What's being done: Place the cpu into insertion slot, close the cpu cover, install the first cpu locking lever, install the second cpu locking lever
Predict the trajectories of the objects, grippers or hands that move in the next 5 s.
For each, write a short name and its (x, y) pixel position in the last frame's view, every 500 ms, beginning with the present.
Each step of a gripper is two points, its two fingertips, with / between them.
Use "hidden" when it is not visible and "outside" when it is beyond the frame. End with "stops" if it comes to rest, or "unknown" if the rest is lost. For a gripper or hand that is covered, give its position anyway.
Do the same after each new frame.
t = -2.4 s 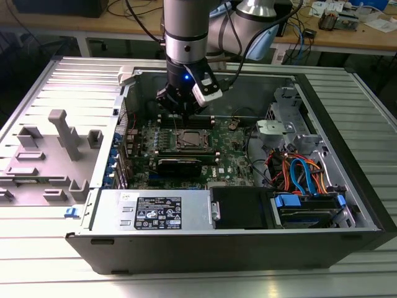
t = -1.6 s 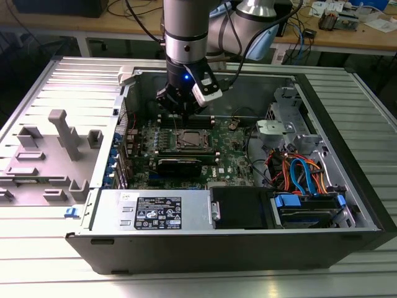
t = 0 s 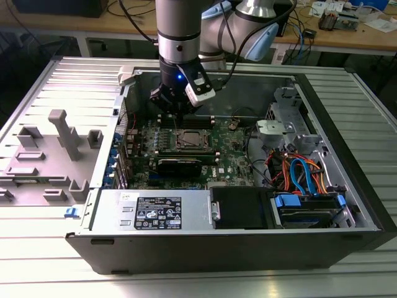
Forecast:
gripper: (180, 124)/(180, 124) (180, 124)/(180, 124) (180, 123)/(180, 123) (178, 123)/(177, 123) (173, 123)/(173, 123) (169, 122)/(169, 122) (169, 122)/(169, 122) (169, 122)/(169, 122) (169, 122)/(169, 122) (169, 120)/(168, 120) (168, 118)/(168, 118)

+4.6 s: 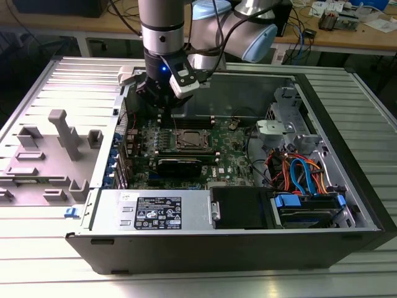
metal cpu locking lever: (175, 122) (175, 122) (175, 122) (175, 122) (175, 122) (176, 122) (177, 122) (181, 122) (185, 123) (188, 124) (188, 124)
gripper: (169, 119)/(168, 119) (168, 118)/(168, 118) (168, 116)/(168, 116) (167, 115)/(167, 115) (168, 113)/(167, 113) (170, 113)/(170, 113) (174, 113)/(174, 113) (177, 113)/(176, 113) (180, 113)/(180, 113) (182, 114)/(182, 114) (183, 116)/(183, 116)

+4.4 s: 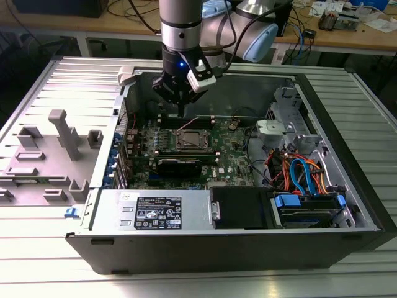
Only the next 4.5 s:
gripper: (182, 114)/(182, 114) (183, 116)/(183, 116) (184, 116)/(184, 116) (184, 117)/(184, 117) (184, 117)/(184, 117) (185, 117)/(185, 117) (187, 117)/(186, 117) (187, 117)/(187, 117) (188, 119)/(188, 119) (190, 119)/(189, 119)

